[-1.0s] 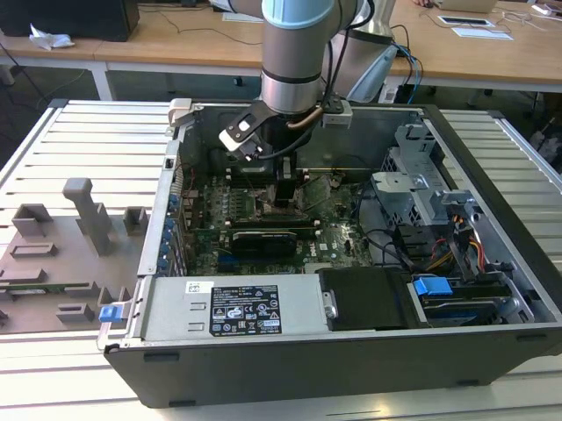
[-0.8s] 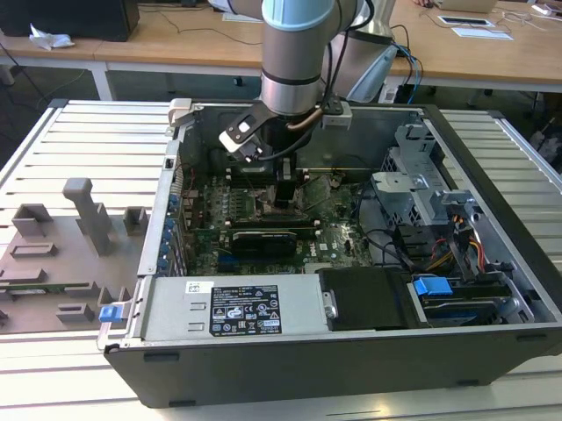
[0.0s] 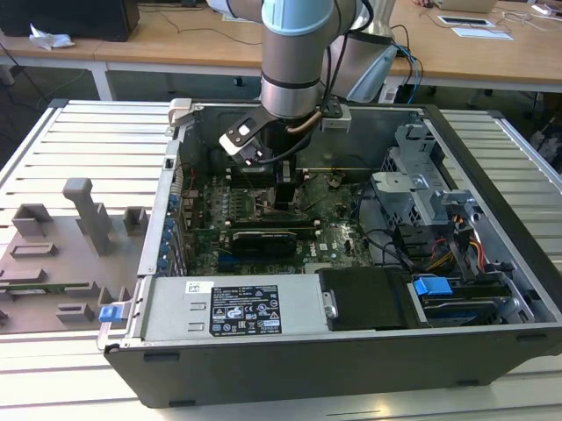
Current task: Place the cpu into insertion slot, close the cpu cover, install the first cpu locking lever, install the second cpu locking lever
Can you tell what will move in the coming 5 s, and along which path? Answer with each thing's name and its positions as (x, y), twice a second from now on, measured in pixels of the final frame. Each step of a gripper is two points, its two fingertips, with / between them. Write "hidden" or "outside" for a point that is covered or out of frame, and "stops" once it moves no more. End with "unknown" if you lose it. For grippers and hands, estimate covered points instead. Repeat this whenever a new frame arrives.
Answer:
gripper: (281, 209)/(280, 191) (281, 210)/(280, 192) (280, 209)/(279, 191) (278, 211)/(277, 193) (278, 214)/(276, 196) (277, 215)/(276, 197) (277, 216)/(276, 198) (277, 217)/(276, 196) (278, 212)/(276, 190) (277, 203)/(276, 190) (277, 193)/(277, 191)

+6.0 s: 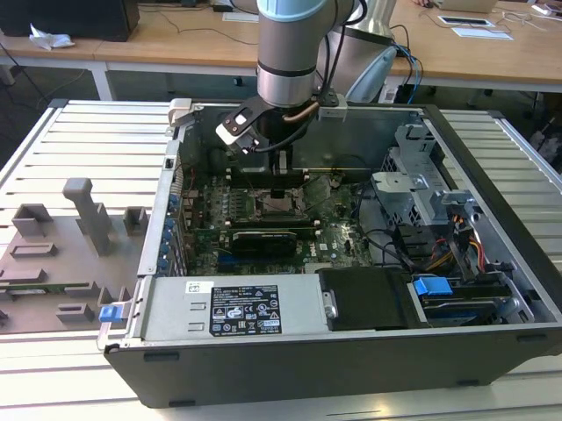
gripper: (278, 198)/(277, 187) (278, 200)/(276, 184) (278, 203)/(276, 183) (278, 208)/(276, 187) (278, 213)/(276, 193) stops

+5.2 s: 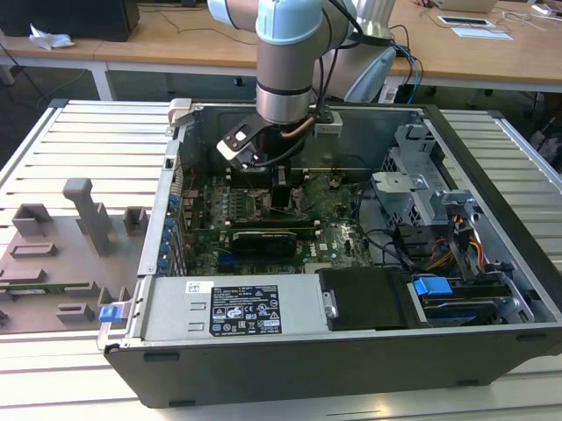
gripper: (277, 215)/(275, 195) (278, 209)/(276, 189) (278, 197)/(277, 186) (278, 181)/(278, 180) (279, 173)/(279, 173) (280, 162)/(280, 162) (281, 147)/(281, 147) (281, 144)/(281, 144) (281, 144)/(281, 143) (281, 143)/(281, 143) (286, 143)/(286, 143)

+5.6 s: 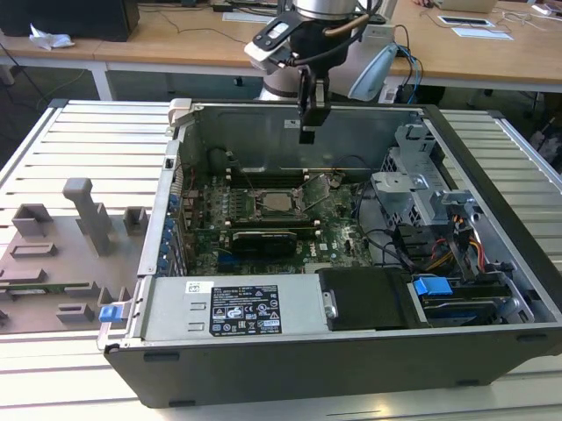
gripper: (305, 143)/(305, 143) (312, 143)/(312, 143) (322, 143)/(322, 143) (333, 143)/(333, 143) (335, 145)/(335, 145) (335, 147)/(335, 147) (336, 149)/(335, 149) (336, 151)/(336, 151) (336, 153)/(336, 152) stops

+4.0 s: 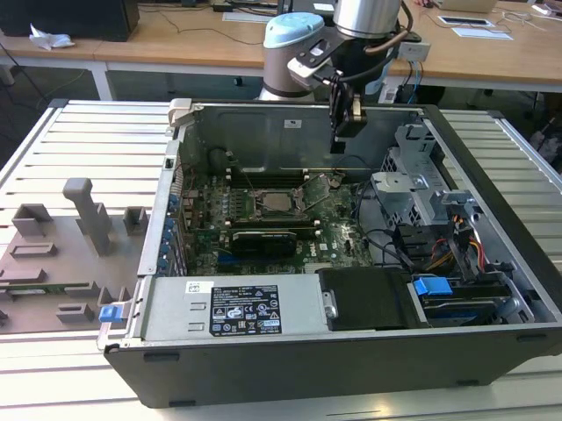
gripper: (336, 153)/(336, 152) (336, 154)/(335, 154) (335, 157)/(335, 156) (334, 161)/(334, 160) (336, 165)/(336, 164) (349, 166)/(349, 166) (357, 169)/(357, 169) (357, 175)/(356, 175) (356, 180)/(355, 180) (355, 184)/(354, 184) (344, 189)/(344, 189)

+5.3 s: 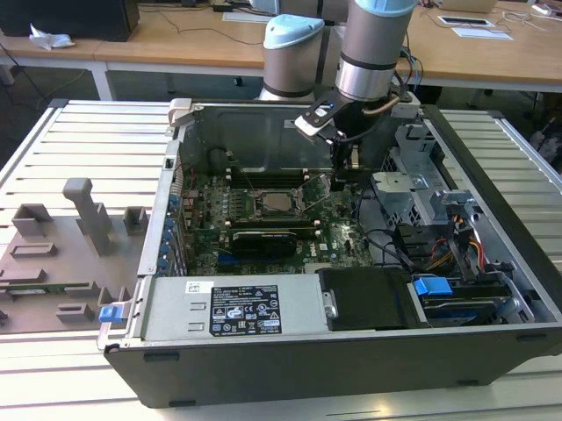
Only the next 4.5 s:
metal CPU socket cover: (315, 192) (312, 190) (307, 189) (305, 188) (303, 188) (301, 188) (300, 188) (298, 188) (290, 192) (279, 199)
gripper: (338, 189)/(338, 189) (328, 189)/(328, 189) (323, 189)/(323, 189) (317, 189)/(317, 189) (314, 189)/(314, 189) (312, 189)/(312, 189) (310, 190)/(310, 189) (307, 190)/(307, 190) (304, 190)/(304, 190) (297, 192)/(297, 192)

